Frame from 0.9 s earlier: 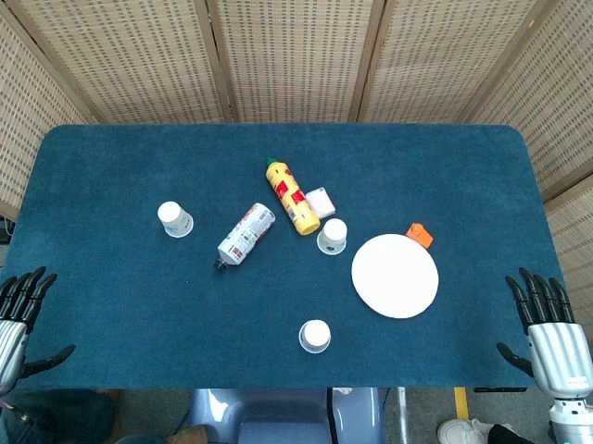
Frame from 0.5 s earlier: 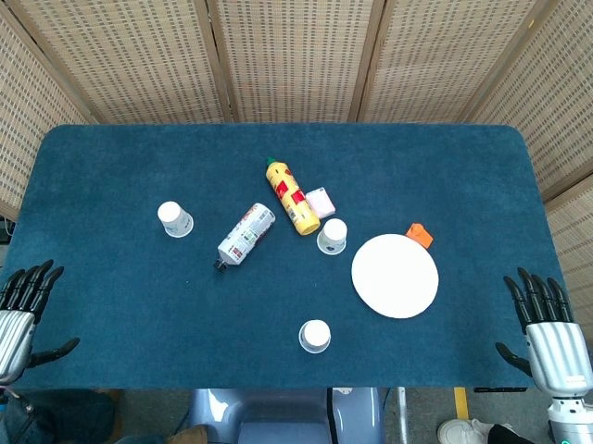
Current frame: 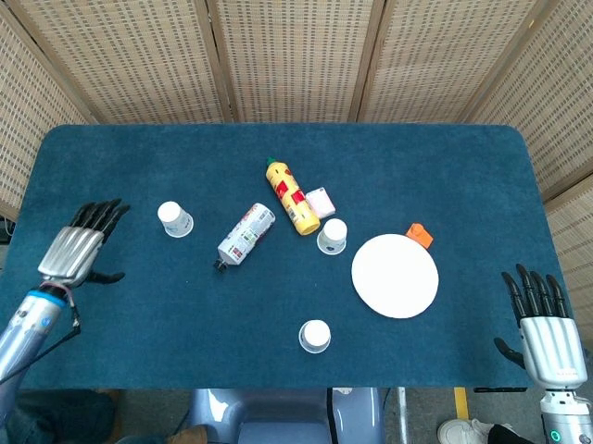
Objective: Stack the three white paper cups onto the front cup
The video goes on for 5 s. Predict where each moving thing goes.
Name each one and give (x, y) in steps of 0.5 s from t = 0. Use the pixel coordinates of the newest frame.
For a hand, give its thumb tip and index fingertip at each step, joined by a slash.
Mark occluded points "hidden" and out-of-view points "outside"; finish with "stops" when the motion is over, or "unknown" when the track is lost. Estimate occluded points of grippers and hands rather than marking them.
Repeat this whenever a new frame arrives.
white paper cup: (175, 219) (175, 219) (175, 219) (177, 220) (191, 230) (250, 291) (295, 337) (313, 334) stops
left robot hand: (124, 275)/(130, 205) (154, 230)/(170, 170) (164, 228)/(177, 185) (172, 227)/(178, 200) (184, 239)/(194, 212) (232, 302)/(260, 276) (286, 338)/(319, 325) (307, 336)/(339, 323) (305, 331)/(339, 316) (279, 304)/(329, 266) (163, 273)/(170, 210)
right robot hand: (494, 339)/(502, 272) (499, 332)/(508, 266) (501, 330)/(513, 265) (503, 329)/(516, 263) (505, 329)/(518, 263) (510, 328)/(524, 262) (515, 326)/(530, 260) (518, 325)/(536, 258) (520, 324)/(539, 257) (514, 323)/(530, 256) (478, 293)/(478, 230)

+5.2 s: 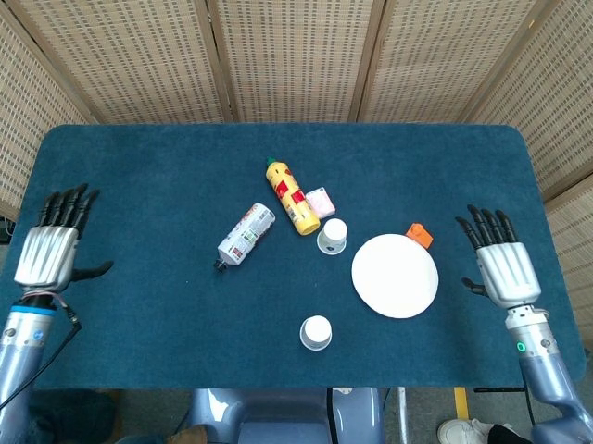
white paper cup: (332, 237) (332, 237) (332, 237) (332, 237) (327, 234) (331, 243) (335, 302) (324, 323) (320, 329) (318, 330) (316, 332)
left robot hand: (113, 263)/(99, 191) (76, 284)/(50, 214) (77, 286)/(52, 216) (79, 284)/(55, 214) (81, 284)/(59, 214) (87, 287)/(68, 217) (91, 290)/(74, 219) (92, 291)/(76, 220) (91, 291)/(74, 220) stops
right robot hand: (462, 279)/(456, 217) (362, 252)/(342, 203) (333, 253)/(314, 213) (329, 247)/(321, 219) (325, 244)/(320, 218) (331, 252)/(322, 228) (339, 314)/(324, 291) (330, 335)/(312, 312) (325, 340)/(307, 318) (325, 341)/(304, 315) (349, 337)/(302, 285)

